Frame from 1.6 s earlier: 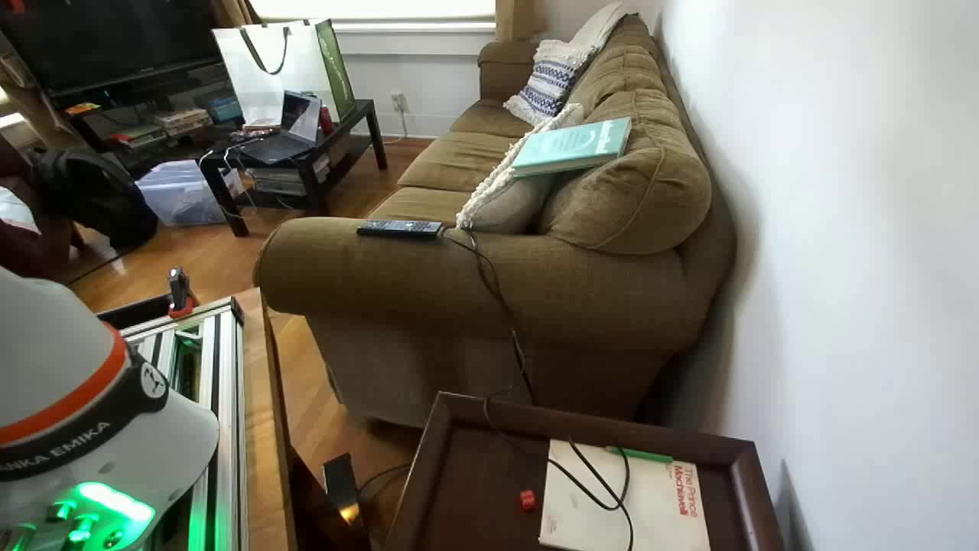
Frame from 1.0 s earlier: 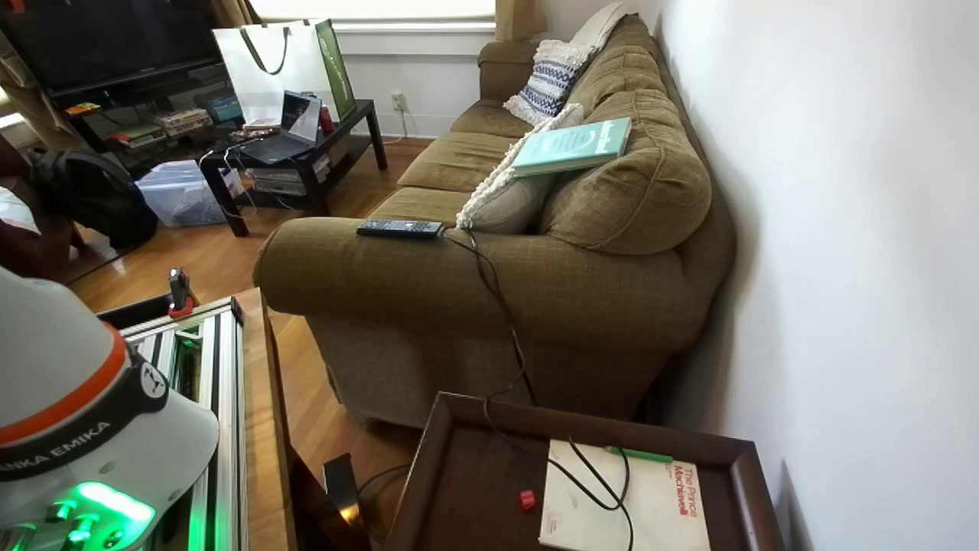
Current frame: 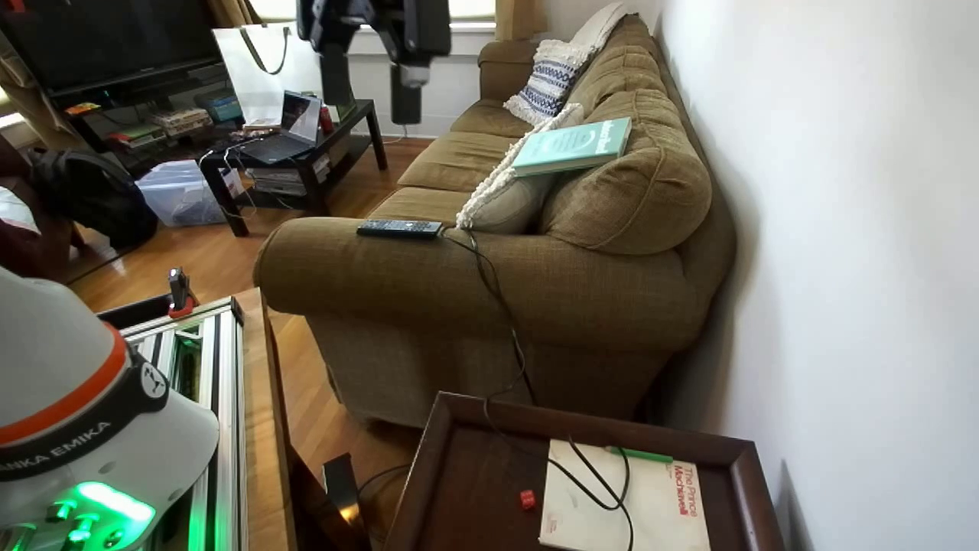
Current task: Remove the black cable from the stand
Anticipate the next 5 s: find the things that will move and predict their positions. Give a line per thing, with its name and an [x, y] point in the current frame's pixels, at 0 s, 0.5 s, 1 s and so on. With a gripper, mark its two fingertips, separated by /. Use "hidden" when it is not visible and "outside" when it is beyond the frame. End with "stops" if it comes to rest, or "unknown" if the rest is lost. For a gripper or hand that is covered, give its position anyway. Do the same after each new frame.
thin black cable: [538, 407] [538, 407] [538, 407] [538, 407] [538, 407] [538, 407] [538, 407] [538, 407] [538, 407] [533, 400] [523, 388]
gripper: [410, 127]/[344, 111] [539, 287]/[447, 262] [600, 431]/[506, 387] [600, 456]/[508, 409] [602, 472]/[520, 421] [637, 539]/[556, 481] outside/[575, 535] outside/[572, 548] outside outside outside

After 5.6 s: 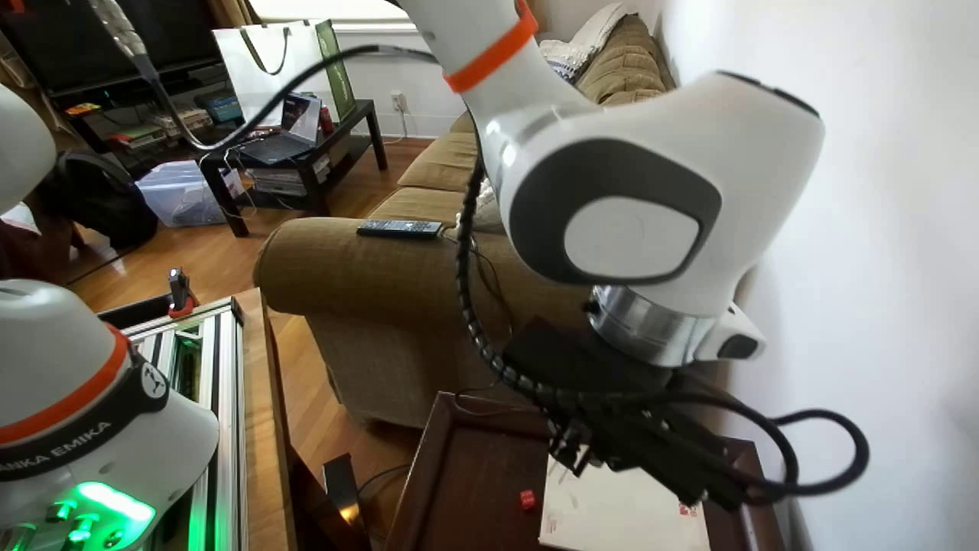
thin black cable: [511, 373] [487, 334] [470, 299] [486, 301] [507, 309] [524, 323] [536, 341] [541, 345] [528, 335] [515, 325] [503, 317]
gripper: [580, 473]/[559, 455] [497, 284]/[478, 272] [476, 209]/[457, 202] [507, 212]/[488, 207] [589, 271]/[570, 270] [635, 311]/[617, 311] [648, 326]/[630, 326] [673, 346]/[655, 348] [687, 364]/[656, 367] [697, 368]/[635, 368] [649, 350]/[584, 333]

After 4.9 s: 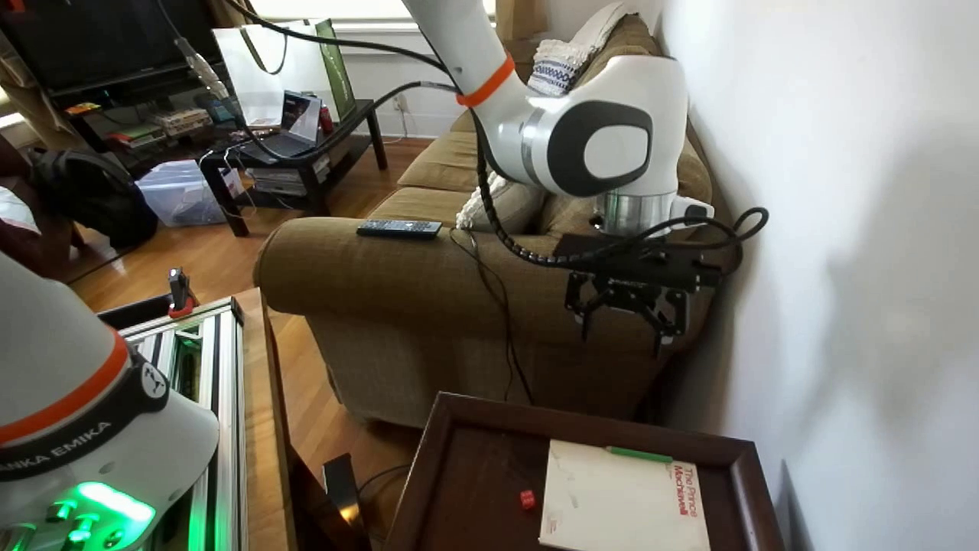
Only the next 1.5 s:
gripper: [657, 357]/[592, 342] [604, 283]/[548, 253] [578, 255]/[527, 218] [540, 223]/[488, 193]

